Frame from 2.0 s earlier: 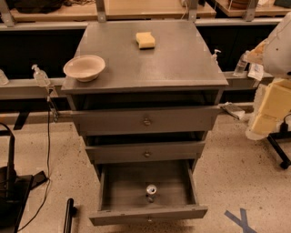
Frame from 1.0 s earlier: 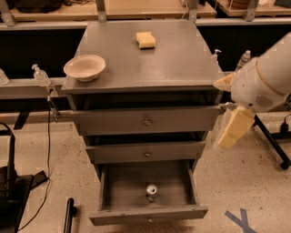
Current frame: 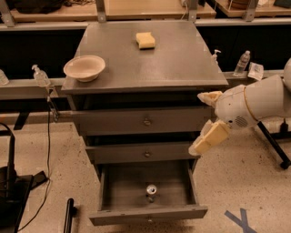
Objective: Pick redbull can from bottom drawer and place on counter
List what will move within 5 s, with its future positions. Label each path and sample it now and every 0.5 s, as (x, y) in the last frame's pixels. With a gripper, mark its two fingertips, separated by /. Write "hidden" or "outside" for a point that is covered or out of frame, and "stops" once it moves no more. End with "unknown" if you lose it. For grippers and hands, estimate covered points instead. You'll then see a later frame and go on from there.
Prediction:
robot gripper: (198, 96)/(191, 152) (192, 102)/(184, 157) (186, 116)/(179, 167) (183, 122)/(178, 172) (183, 124)/(177, 174) (174, 139)/(172, 187) (165, 150)/(167, 196) (163, 158)/(163, 201) (162, 165)/(161, 206) (161, 168)/(159, 208) (158, 171)/(154, 209)

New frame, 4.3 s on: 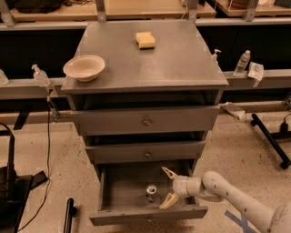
silver and blue Red Bull can: (151, 193) (151, 193) (151, 193) (151, 193) (150, 195) (149, 190) (152, 183) (157, 173) (164, 162) (167, 153) (172, 144)
robot gripper: (162, 167)/(160, 208) (159, 170)/(156, 208) (155, 172)/(151, 209) (151, 177)/(147, 206) (146, 185)/(145, 196) (146, 180)/(144, 191) (149, 172)/(147, 184) (153, 163)/(152, 175) (159, 151)/(160, 164) (161, 142)/(162, 156) (166, 132)/(167, 146)

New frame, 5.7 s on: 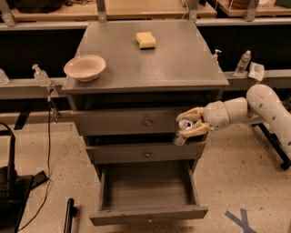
silver and blue Red Bull can: (183, 132) (186, 114) (190, 87) (195, 70) (195, 57) (187, 55) (186, 56) (184, 57) (179, 60) (175, 62) (172, 63)
robot gripper: (176, 120)/(179, 133) (179, 101)/(184, 116) (182, 73)/(187, 89) (191, 53)/(194, 69) (194, 38)/(195, 54) (184, 37)/(184, 50) (183, 37)/(183, 51) (181, 38)/(181, 51) (174, 42)/(174, 53) (169, 44)/(168, 54) (167, 44)/(166, 55)

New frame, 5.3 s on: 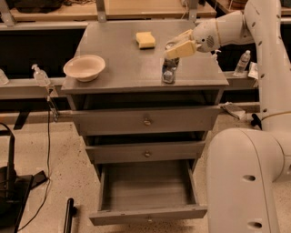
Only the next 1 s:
robot gripper: (166, 45)/(165, 55) (173, 35)/(168, 60) (182, 26)/(177, 57)

